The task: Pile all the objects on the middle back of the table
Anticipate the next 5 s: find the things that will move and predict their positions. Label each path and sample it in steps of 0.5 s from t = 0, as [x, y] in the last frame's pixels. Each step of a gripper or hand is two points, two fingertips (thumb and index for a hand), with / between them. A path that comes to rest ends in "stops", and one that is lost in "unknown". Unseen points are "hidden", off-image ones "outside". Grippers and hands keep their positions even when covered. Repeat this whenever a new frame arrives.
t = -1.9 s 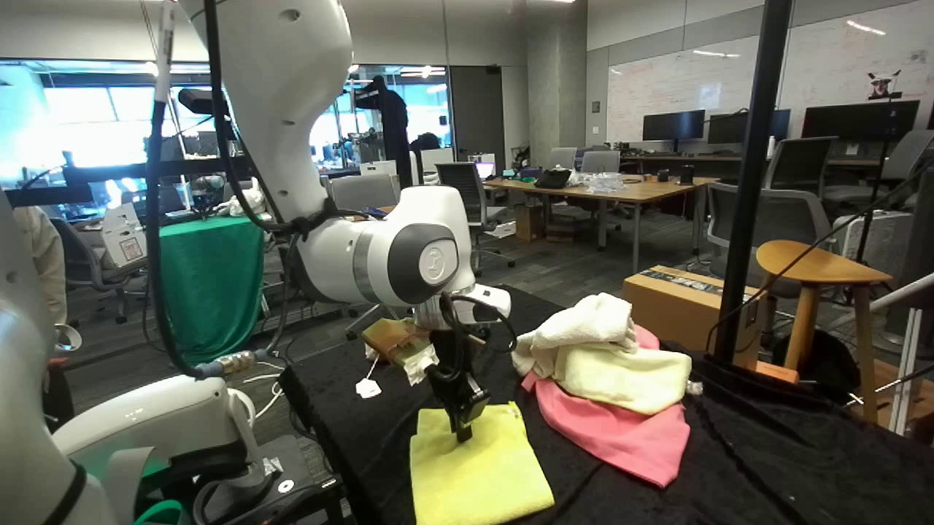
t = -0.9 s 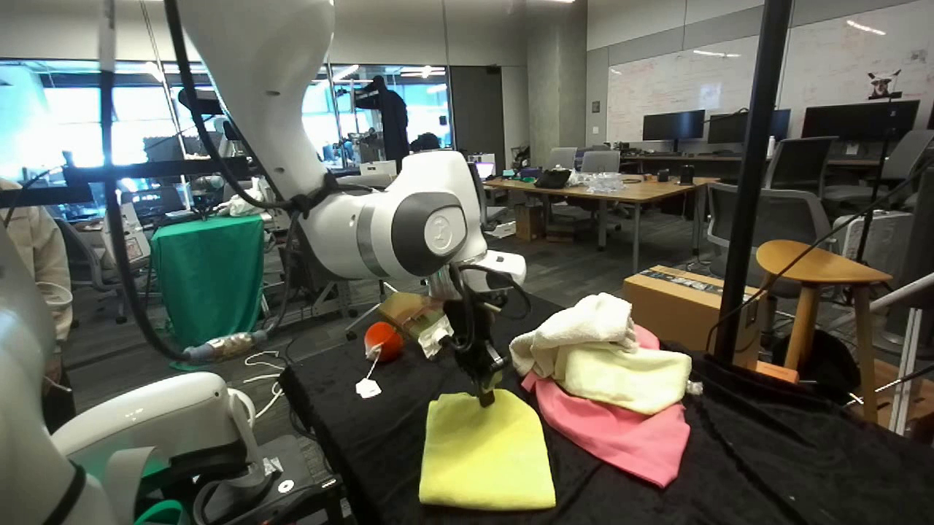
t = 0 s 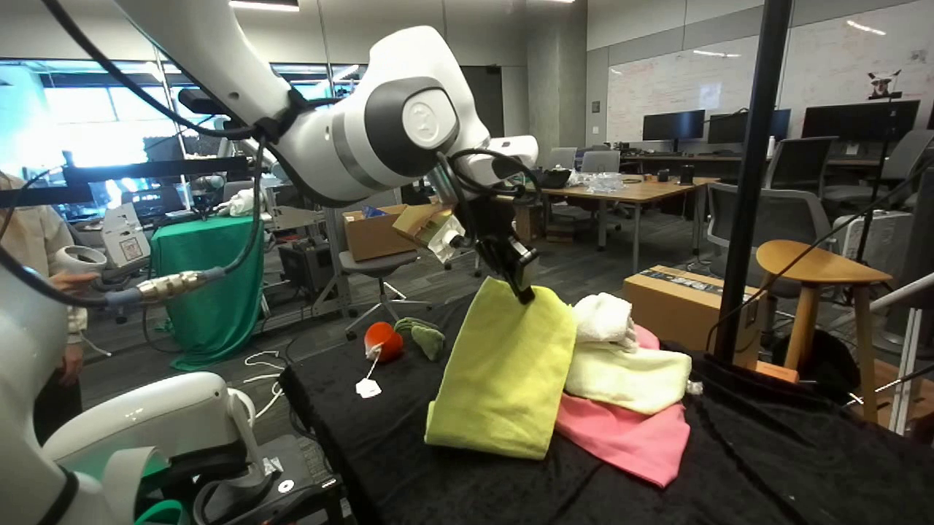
bright yellow towel: [504, 370] [519, 319] [549, 311] [580, 307] [608, 306] [611, 322] [615, 339] [616, 350] stops
white VR controller: [77, 265] [107, 252] [117, 255] [125, 260] [131, 267] [132, 288] [134, 308] [132, 320] [119, 301] [112, 283] [119, 279]
human hand on the right: [74, 273]/[99, 276] [106, 260]/[127, 262] [115, 263]/[137, 265] [123, 268]/[146, 269] [130, 274]/[153, 276] [128, 294]/[151, 299] [127, 313]/[150, 322] [124, 325]/[149, 336] [112, 307]/[141, 320] [106, 288]/[138, 300] [115, 283]/[146, 294]
human hand on the left: [80, 366]/[72, 384] [99, 361]/[91, 378] [102, 361]/[93, 379] [104, 362]/[95, 380] [105, 363]/[96, 381] [103, 364]/[94, 381] [102, 365]/[92, 382] [101, 365]/[91, 381] [103, 363]/[94, 380] [106, 361]/[96, 378] [96, 362]/[86, 380]
gripper: [527, 298]/[526, 297] [542, 233]/[540, 233] [589, 168]/[587, 168] [615, 141]/[614, 141] [599, 169]/[597, 169] [588, 226]/[586, 226] [581, 292]/[579, 292] [565, 312]/[564, 312] [572, 316]/[558, 313] [585, 290]/[545, 288] [557, 270]/[513, 272]

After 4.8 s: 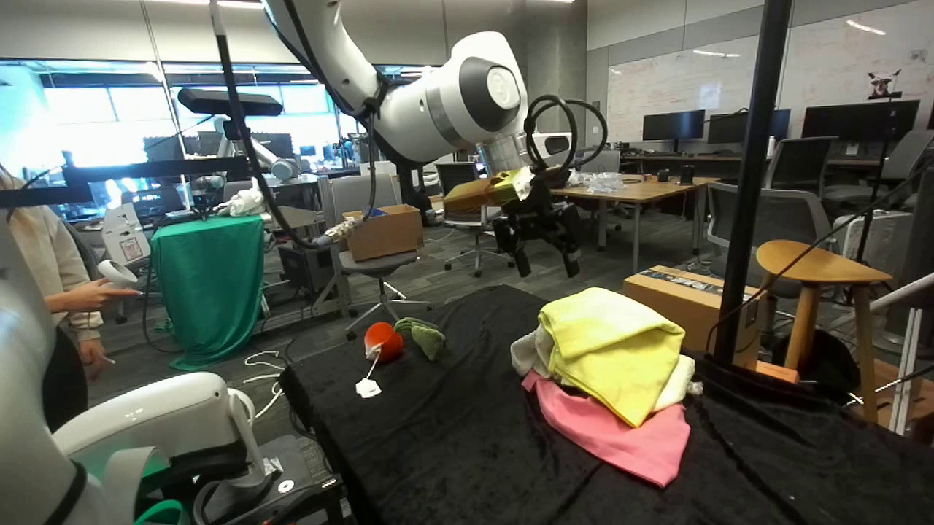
white VR controller: [114, 277] [128, 281] [134, 285] [141, 289] [147, 293] [149, 293] [151, 293] [153, 293] [151, 299] stops
human hand on the right: [109, 281]/[142, 293] [123, 286]/[154, 296] [130, 289]/[158, 299] [136, 292]/[161, 303] [142, 295]/[165, 306] [142, 294]/[166, 306] [143, 293]/[167, 306] [146, 293]/[168, 306] [144, 298]/[166, 312] [143, 302]/[163, 316] [143, 303]/[161, 318]
human hand on the left: [108, 360]/[96, 378] [78, 364]/[70, 383] outside outside outside outside outside outside outside outside outside
gripper: [573, 273]/[528, 274] [523, 276]/[481, 279] [467, 295]/[427, 299] [442, 318]/[402, 320] [430, 335]/[391, 336] [424, 325]/[387, 324] [412, 330]/[377, 326] [399, 331]/[365, 324] [395, 333]/[362, 324] [391, 340]/[358, 329] [387, 342]/[367, 335]

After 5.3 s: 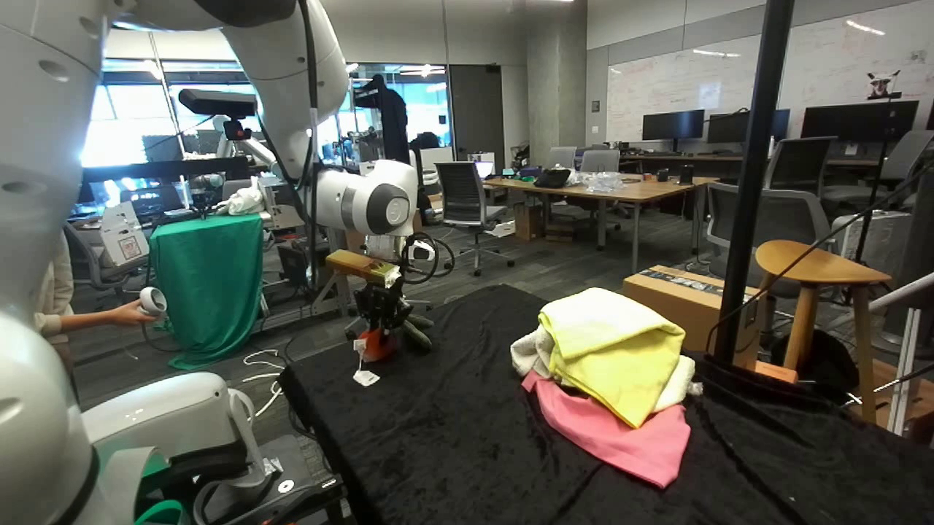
bright yellow towel: [616, 350] [616, 350] [616, 350] [616, 350] [616, 350] [616, 350] [617, 351] [617, 353] [626, 359] [626, 364] [630, 369]
plush carrot with green leaves: [390, 337] [399, 337] [415, 323] [437, 300] [494, 279] [529, 283] [545, 291] [561, 299] [581, 308] [584, 316] [588, 322]
white VR controller: [150, 303] [150, 300] [151, 291] [152, 281] [150, 296] [155, 310] [159, 323] [164, 336] [164, 343] [155, 358] [147, 368]
human hand on the right: [143, 302]/[161, 318] [143, 299]/[161, 314] [144, 292]/[163, 305] [146, 284]/[167, 294] [144, 301]/[163, 307] [149, 314]/[168, 322] [153, 327]/[172, 334] [156, 340]/[177, 347] [156, 347]/[175, 356] [145, 362]/[165, 373] [135, 371]/[154, 385]
gripper: [384, 342]/[374, 338] [389, 339]/[386, 338] [399, 334]/[395, 333] [428, 301]/[425, 300] [487, 279]/[483, 279] [516, 288]/[513, 288] [517, 301]/[514, 300] [539, 307]/[536, 306] [572, 317]/[569, 316] [568, 331]/[566, 330] [574, 344]/[571, 343]

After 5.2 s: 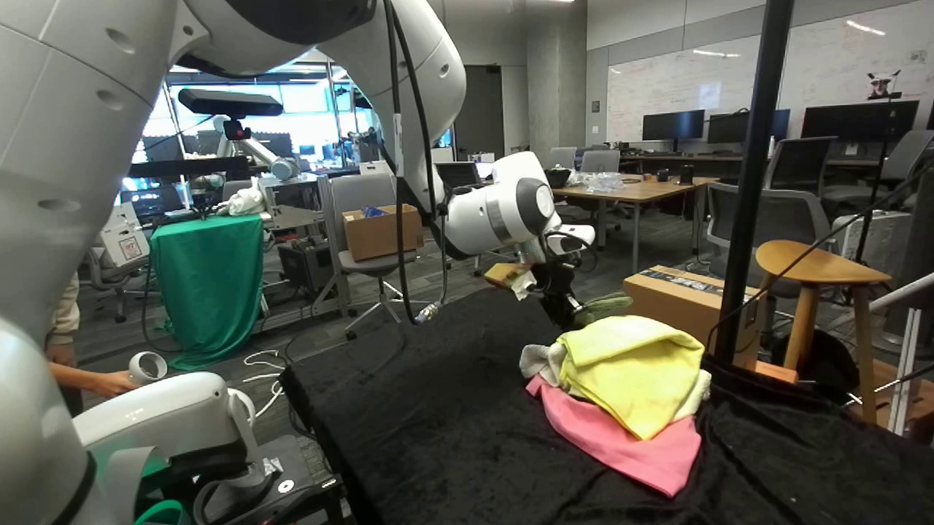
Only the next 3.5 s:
white VR controller: [144, 370] [139, 353] [129, 342] [117, 331] [97, 294] [76, 251] [26, 234] hidden
human hand on the right: [131, 373]/[150, 388] [127, 356]/[154, 373] [118, 345]/[146, 362] [106, 334]/[135, 351] [87, 297]/[119, 313] [67, 254]/[102, 268] [22, 235]/[59, 245] outside
human hand on the left: outside [77, 376]/[69, 388] [79, 374]/[70, 388] [79, 371]/[69, 388] [80, 369]/[70, 387] [82, 366]/[71, 385] [87, 364]/[76, 384] [93, 362]/[80, 382]
gripper: [577, 346]/[574, 345] [579, 349]/[572, 345] [572, 346]/[547, 333] [574, 348]/[542, 333] [561, 335]/[526, 321] [514, 282]/[474, 273] [468, 256]/[424, 248] [432, 246]/[387, 238]

